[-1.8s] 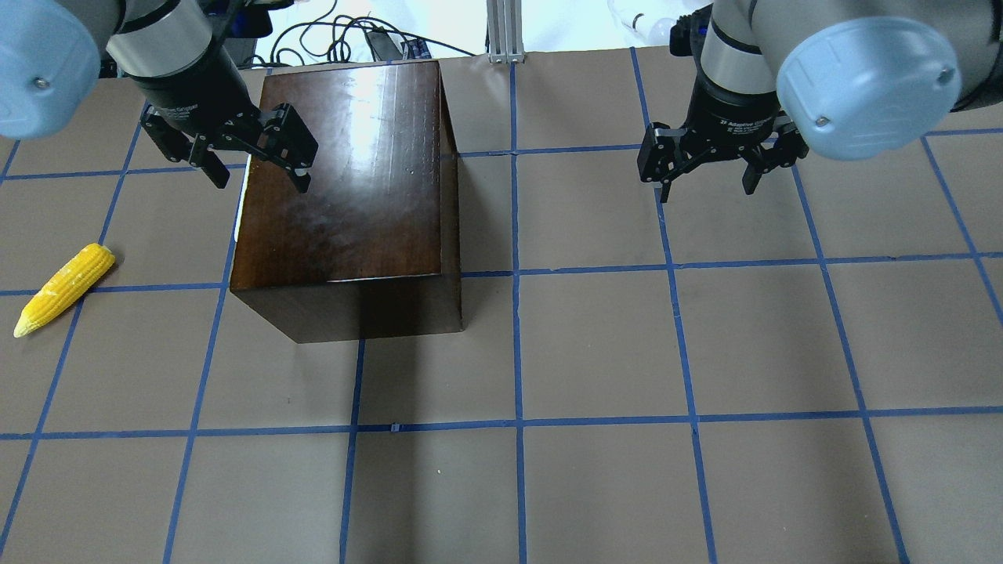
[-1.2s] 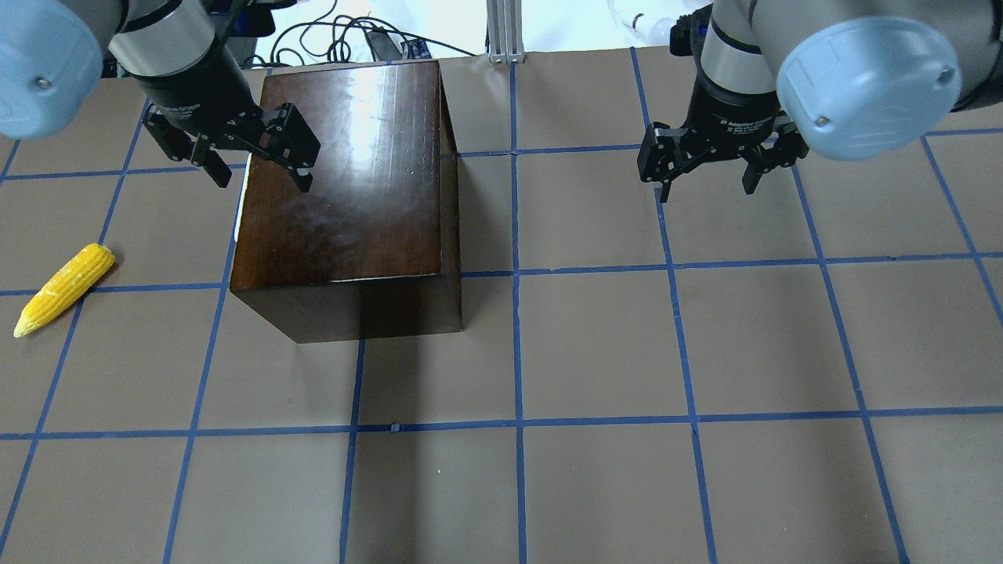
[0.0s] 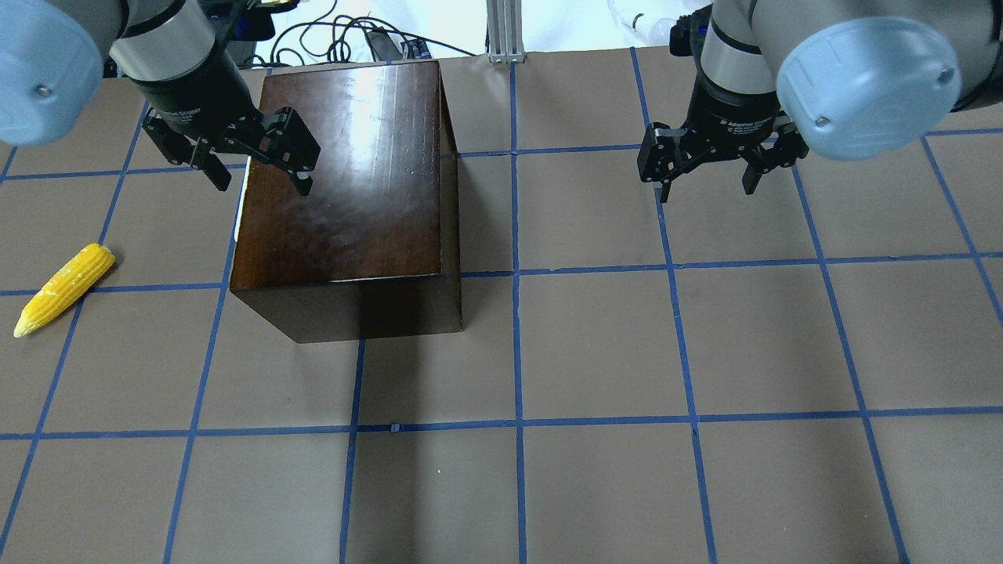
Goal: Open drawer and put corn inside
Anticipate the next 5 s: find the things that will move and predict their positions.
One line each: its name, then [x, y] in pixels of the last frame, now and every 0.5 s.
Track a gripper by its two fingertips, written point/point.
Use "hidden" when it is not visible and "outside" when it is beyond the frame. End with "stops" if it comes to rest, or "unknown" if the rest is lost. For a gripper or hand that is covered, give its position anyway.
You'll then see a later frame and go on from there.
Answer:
robot's left gripper: [231, 185]/[306, 189] [227, 181]/[302, 184] [176, 171]/[252, 167] [112, 172]/[181, 157] [107, 185]/[163, 173] [137, 188]/[185, 181] [174, 195]/[216, 185] [200, 199]/[237, 186] [214, 203]/[249, 189] [221, 206]/[255, 193] [224, 209]/[259, 196]

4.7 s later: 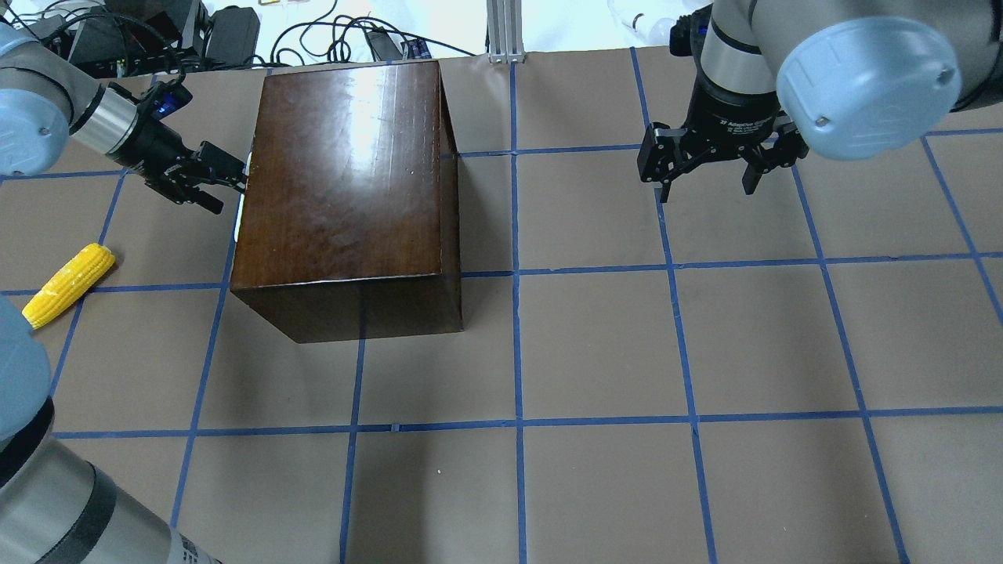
wooden drawer with white handle: [334, 201] [333, 201] [331, 201] [328, 201] [326, 201] [323, 201] [320, 201] [313, 201] [306, 202] [283, 204] [268, 204]
robot's left gripper: [224, 208]/[258, 195] [223, 207]/[258, 194] [221, 205]/[255, 193] [217, 203]/[252, 192] [213, 203]/[248, 193] [208, 202]/[243, 193] [203, 195]/[238, 186] [196, 197]/[232, 190] [187, 192]/[223, 188] [162, 198]/[198, 196] [150, 194]/[186, 194]

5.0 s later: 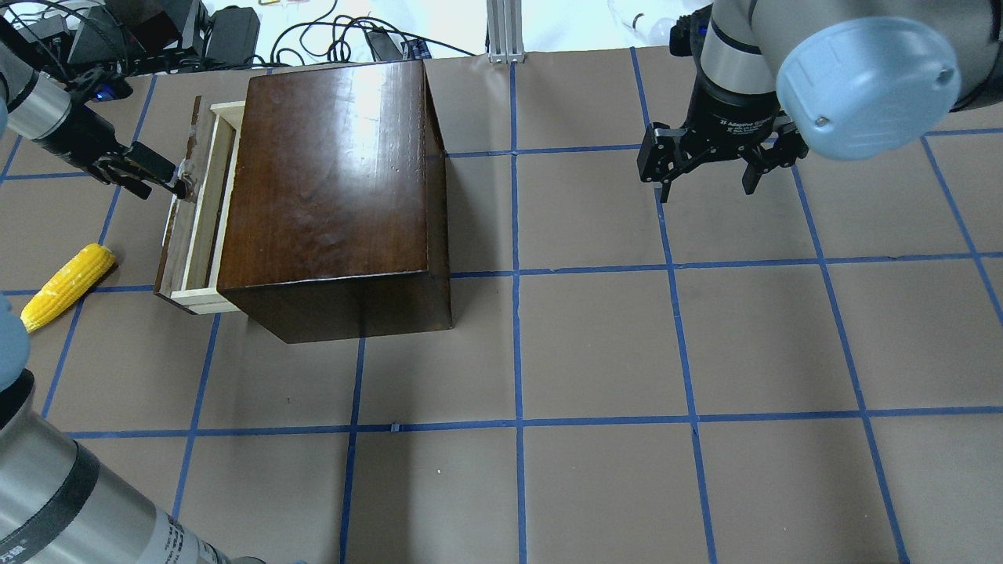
wooden drawer with white handle: [268, 204] [255, 205] [243, 207] stops
robot's left gripper: [150, 194]/[186, 194] [136, 194]/[171, 197] [126, 194]/[160, 198] [105, 187]/[142, 188] [25, 187]/[66, 194] outside/[18, 231] [12, 245]/[35, 271] [37, 272]/[61, 299] [43, 274]/[67, 303] [54, 280]/[76, 308] [63, 288]/[78, 306]

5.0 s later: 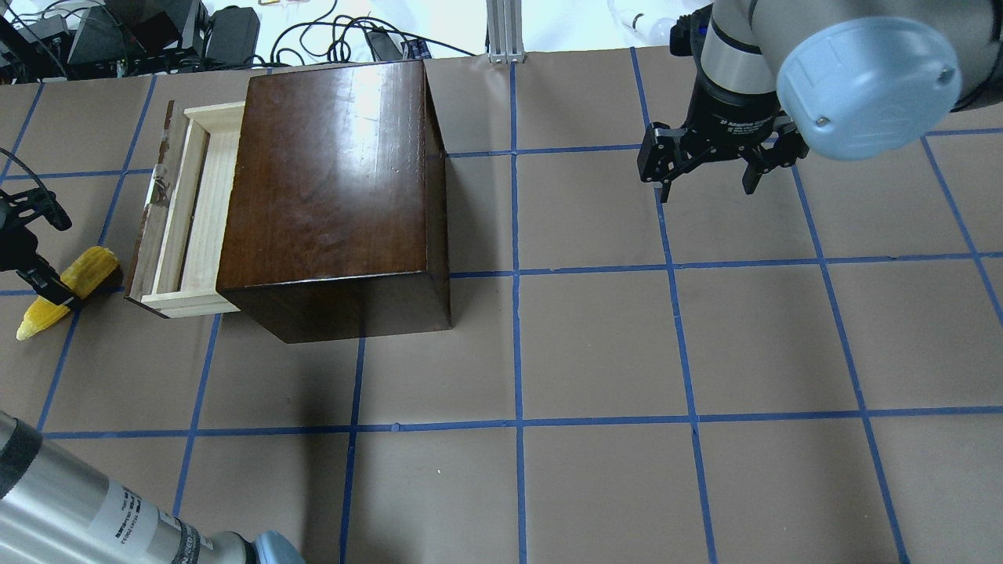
yellow corn cob: [69, 291] [43, 266] [31, 209] [73, 165] [130, 154] [157, 168] [184, 181] [201, 193] [211, 203] stops
robot's left gripper: [62, 288]/[78, 306] [44, 269]/[55, 282] [22, 211]/[37, 221] [71, 163]/[87, 167] [142, 162]/[160, 161] [167, 174]/[185, 171] [187, 193]/[203, 191] [206, 198]/[219, 196] [187, 189]/[228, 182] [142, 166]/[200, 158] [118, 150]/[187, 146]

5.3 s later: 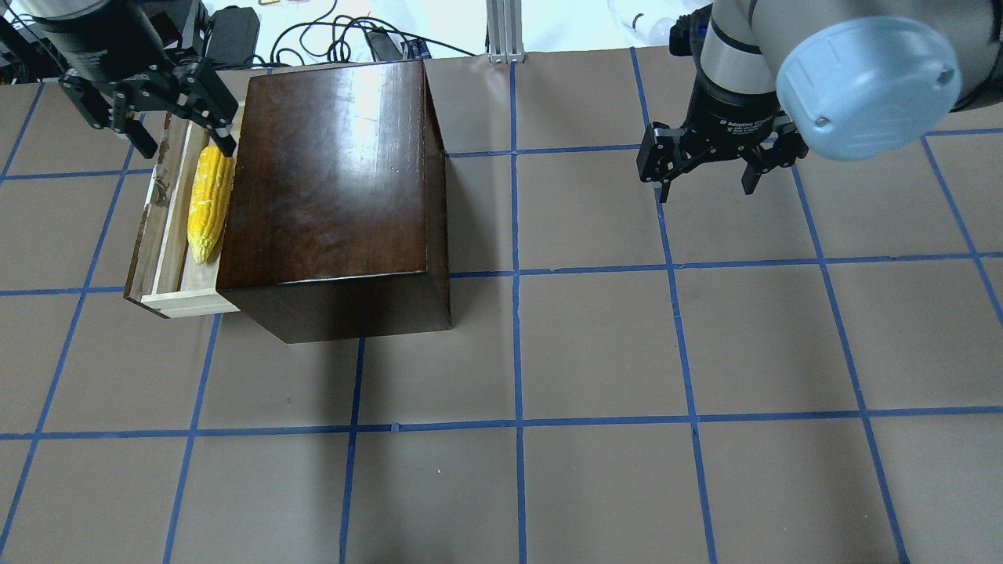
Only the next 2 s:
robot's left gripper: [155, 154]/[228, 152] [235, 171]/[310, 174] [247, 182]/[320, 185] [253, 191]/[326, 193] [250, 196]/[324, 200]

